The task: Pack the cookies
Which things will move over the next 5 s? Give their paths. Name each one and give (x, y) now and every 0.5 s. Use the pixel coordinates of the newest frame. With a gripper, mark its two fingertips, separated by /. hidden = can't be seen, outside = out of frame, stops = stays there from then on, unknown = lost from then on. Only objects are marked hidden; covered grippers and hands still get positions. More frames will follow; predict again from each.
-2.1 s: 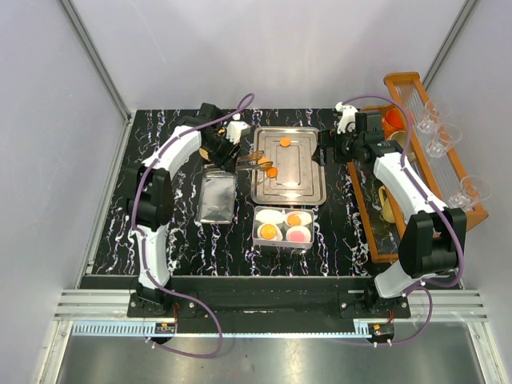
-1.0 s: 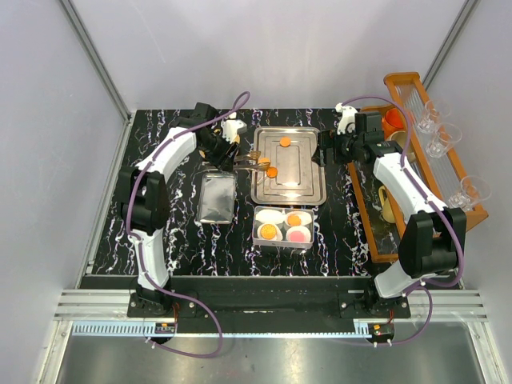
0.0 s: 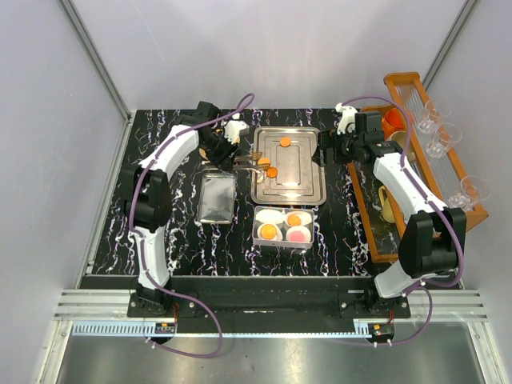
black metal tongs: (235, 164) (237, 164) (238, 163) (237, 161) (236, 160) (238, 164) (240, 178) (240, 194) (241, 207) stops
round orange cookie: (264, 163) (264, 162) (264, 162) (263, 161) (262, 159) (266, 163) (271, 178) (272, 197) (273, 211) stops
robot's left gripper: (226, 165)/(232, 171) (227, 165)/(233, 172) (228, 164)/(234, 171) (229, 167)/(233, 172) (229, 165)/(233, 170) (226, 158)/(231, 163) (238, 190)/(241, 197) (237, 204)/(239, 210) (234, 207)/(236, 213) stops

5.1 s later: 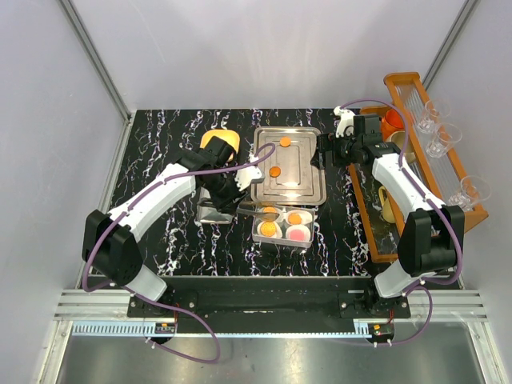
black metal tongs: (239, 208) (239, 206) (241, 201) (242, 182) (227, 155) (194, 148) (168, 159) (163, 176) (169, 186) (173, 192) (174, 192)
robot's left gripper: (231, 205)/(234, 213) (231, 203)/(235, 214) (232, 200)/(236, 211) (232, 181)/(238, 191) (230, 157)/(240, 164) (190, 147)/(202, 151) (162, 163)/(175, 164) (159, 177)/(172, 177) (165, 191)/(178, 192) (162, 202)/(178, 202) (159, 201)/(178, 202)

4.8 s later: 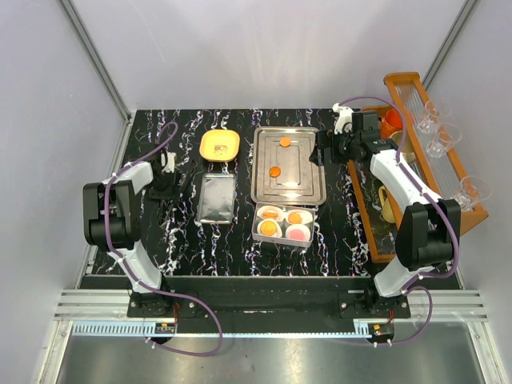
blue bunny lid with silver underside: (217, 198) (217, 198) (217, 198) (217, 198) (217, 198) (217, 198) (217, 198) (217, 198) (216, 199) (215, 201) (224, 184)
robot's left gripper: (160, 202)/(178, 202) (156, 192)/(177, 193) (160, 180)/(182, 181) (191, 181)/(209, 186) (196, 190)/(211, 194) (199, 189)/(210, 191) (199, 192)/(206, 194) (198, 194)/(204, 195) (201, 193)/(202, 194) (203, 192)/(203, 192) (208, 166)/(208, 166)
robot's right gripper: (311, 160)/(333, 155) (311, 159)/(333, 155) (309, 161)/(330, 156) (302, 161)/(324, 155) (303, 157)/(325, 149) (304, 157)/(325, 150) (304, 157)/(326, 149) (304, 158)/(326, 150) (305, 159)/(326, 152) (304, 159)/(326, 152) (297, 152)/(317, 144)

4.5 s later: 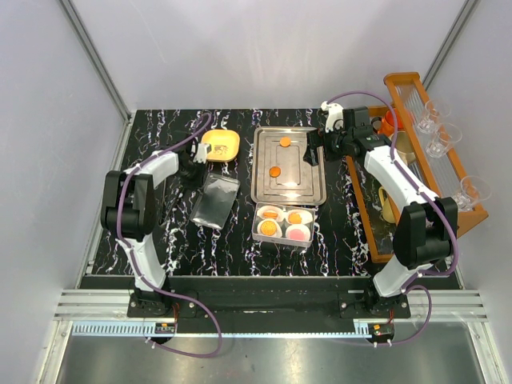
blue bunny lid with silver underside: (215, 201) (224, 184) (233, 166) (241, 149) (245, 145) (246, 141) (250, 139) (256, 136) (253, 137) (245, 141) (237, 143)
robot's left gripper: (203, 192)/(203, 192) (208, 167)/(208, 167) (219, 136)/(219, 136) (228, 139)/(228, 139) (230, 135)/(230, 135) (230, 131)/(230, 131) (221, 127)/(237, 129) (193, 125)/(210, 127) (197, 130)/(214, 131) (208, 143)/(223, 140) (224, 145)/(235, 142)
robot's right gripper: (304, 159)/(326, 152) (298, 153)/(318, 144) (263, 152)/(279, 141) (251, 149)/(268, 140) (248, 148)/(263, 140) (249, 149)/(257, 145) (256, 148)/(256, 147) (267, 139)/(268, 138) (269, 138)/(269, 137) (255, 134)/(255, 133) (247, 136)/(248, 135)

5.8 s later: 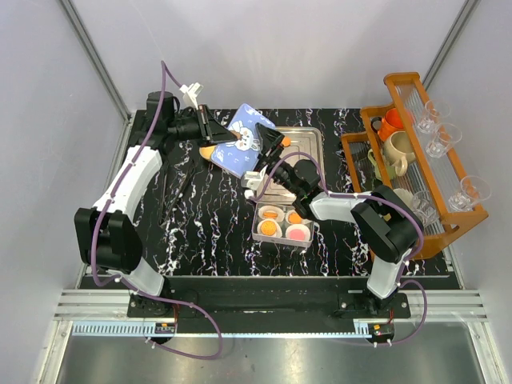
blue bunny lid with silver underside: (242, 141) (234, 138) (238, 154) (258, 178) (277, 200) (283, 201) (284, 201) (285, 201) (285, 199) (286, 197) (282, 194)
robot's left gripper: (235, 137)/(236, 137) (227, 134)/(228, 133) (233, 149)/(234, 149) (257, 170)/(258, 171) (276, 192)/(276, 193) (282, 192)/(282, 193) (283, 195)/(282, 196) (283, 193)/(283, 194) (282, 192)/(281, 193) (262, 173)/(265, 178) (250, 177)/(259, 180)
robot's right gripper: (248, 143)/(255, 124) (261, 146)/(272, 124) (292, 137)/(312, 115) (298, 157)/(321, 144) (301, 176)/(321, 167) (306, 194)/(322, 187) (303, 201)/(317, 194) (302, 200)/(311, 195) (303, 199)/(304, 198) (304, 197)/(305, 196) (299, 190)/(301, 190)

